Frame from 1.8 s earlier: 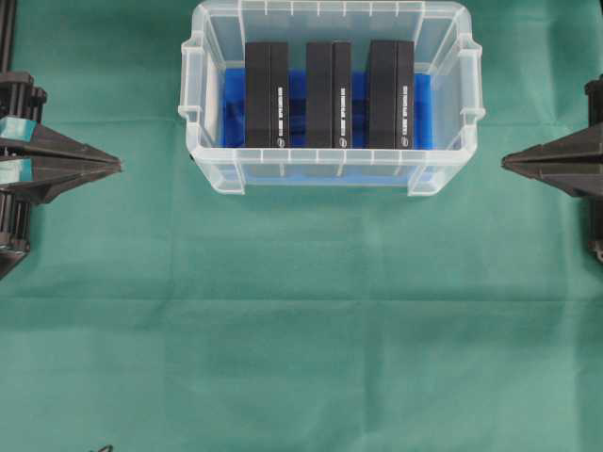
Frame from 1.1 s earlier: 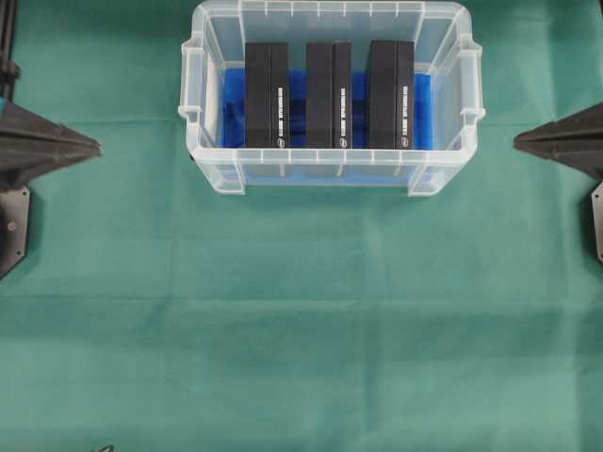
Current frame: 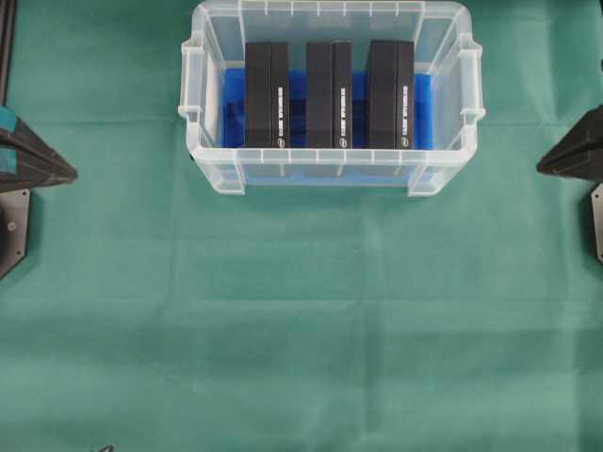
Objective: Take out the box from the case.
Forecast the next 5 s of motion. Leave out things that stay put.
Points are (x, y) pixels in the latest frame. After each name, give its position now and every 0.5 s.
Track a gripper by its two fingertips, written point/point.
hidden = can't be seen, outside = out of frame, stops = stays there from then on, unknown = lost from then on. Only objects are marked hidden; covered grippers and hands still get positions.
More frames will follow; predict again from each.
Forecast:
robot's left gripper: (70, 172)/(70, 172) (36, 176)/(36, 176) (37, 178)/(37, 178) (31, 176)/(31, 176) (17, 164)/(17, 164) (22, 99)/(22, 99) (22, 90)/(25, 90) outside/(61, 89) stops
robot's right gripper: (543, 172)/(543, 168) (580, 166)/(580, 162) (592, 164)/(595, 161) (589, 150)/(594, 150) (583, 143)/(588, 142) (585, 78)/(589, 78) (585, 70)/(590, 70) (570, 69)/(585, 70) (542, 68)/outside stops

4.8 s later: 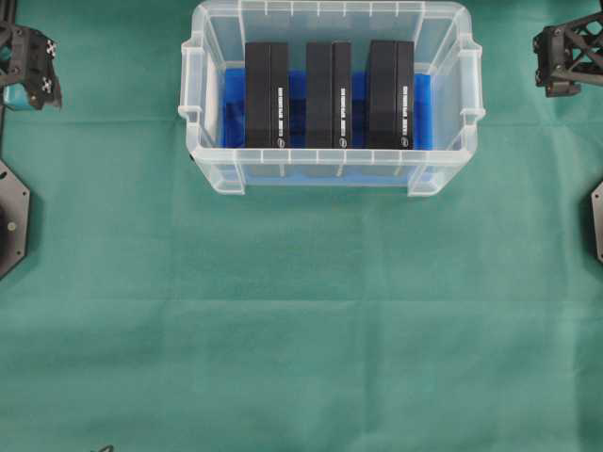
robot's right gripper: (544, 68)/outside (529, 63)/outside (455, 59)/(531, 65) (358, 65)/(431, 68) (301, 66)/(373, 68) (292, 68)/(364, 69) (293, 68)/(365, 69) (293, 68)/(365, 69) (292, 75)/(362, 75) (294, 82)/(363, 81) (298, 84)/(366, 84)

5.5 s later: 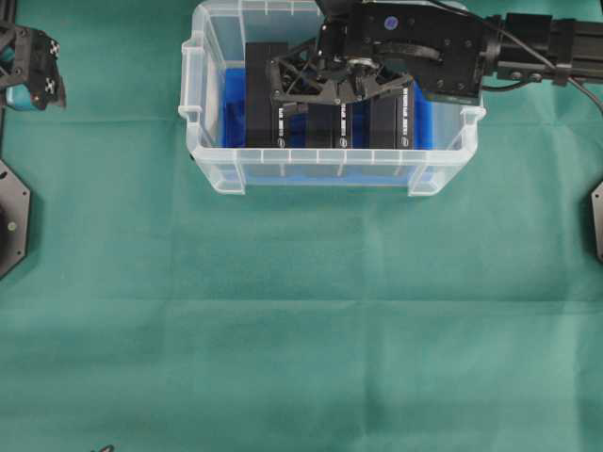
black rectangular box: (328, 107) (329, 107) (329, 107) (331, 101) (333, 85) (335, 59) (338, 50) (339, 46) stops
robot's right gripper: (296, 88)/(362, 87) (294, 97)/(358, 95) (303, 96)/(350, 96) (307, 92)/(355, 95) (307, 68)/(358, 72) (309, 31)/(367, 36) (310, 21)/(369, 27) (310, 19)/(370, 25) stops

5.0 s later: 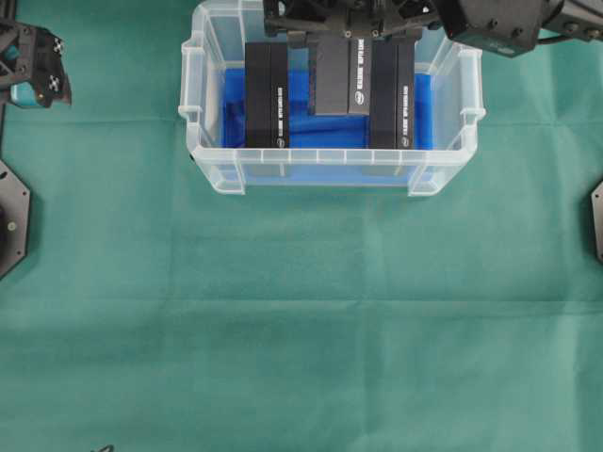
black rectangular box: (339, 43) (327, 80) (337, 163) (337, 221) (337, 257) (337, 257) (339, 263) (336, 273) (333, 284) (330, 284) (327, 278)
robot's right gripper: (311, 16)/(370, 22) (296, 55)/(356, 59) (303, 135)/(366, 138) (304, 212)/(367, 217) (305, 232)/(369, 237) (305, 234)/(369, 238) (310, 252)/(368, 255) (308, 276)/(359, 279) (306, 274)/(356, 277) (297, 275)/(364, 278) (299, 271)/(366, 274)

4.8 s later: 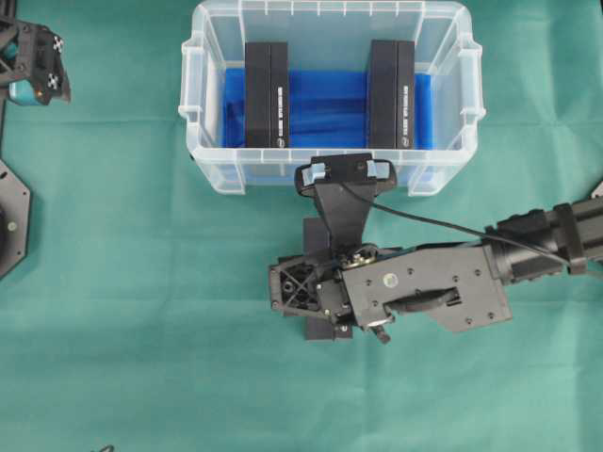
robot's left gripper: (3, 82)/(70, 84) (3, 82)/(70, 84) (9, 80)/(76, 81) (9, 80)/(75, 81) outside/(64, 86) outside/(65, 86) (4, 85)/(72, 87) (5, 85)/(73, 86) (4, 84)/(73, 86) (6, 83)/(75, 84) (67, 68)/(138, 71)
robot's right gripper: (302, 272)/(369, 276) (298, 253)/(370, 258) (298, 240)/(377, 244) (338, 239)/(418, 241) (463, 241)/(545, 245) (534, 227)/outside (522, 148)/(598, 150) (519, 58)/(593, 63) stops

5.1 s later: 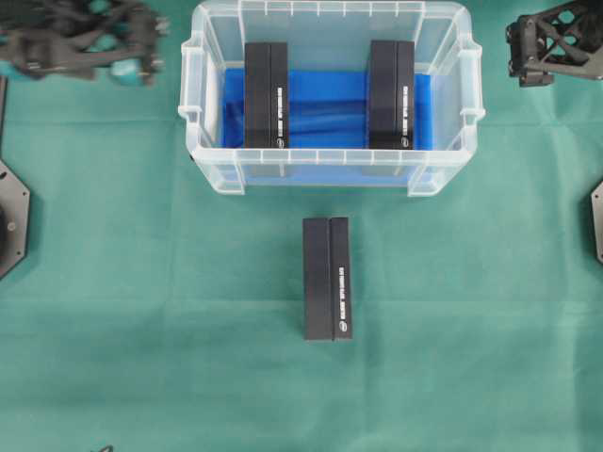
robot's left gripper: (85, 66)/(156, 69) (196, 66)/(269, 72) (237, 68)/(310, 76) (233, 59)/(306, 67) (230, 59)/(304, 67) (229, 56)/(302, 64) (227, 58)/(300, 66) (227, 66)/(297, 74) (225, 79)/(291, 85) (236, 96)/(298, 102) (238, 100)/(298, 107)
robot's right gripper: (519, 55)/(592, 59) (516, 53)/(588, 55) (512, 51)/(584, 53) (511, 51)/(583, 53) (511, 51)/(583, 53) (511, 52)/(583, 54) (511, 52)/(583, 54) (510, 52)/(582, 54) (506, 53)/(576, 55) (499, 52)/(568, 54) (491, 53)/(560, 55)

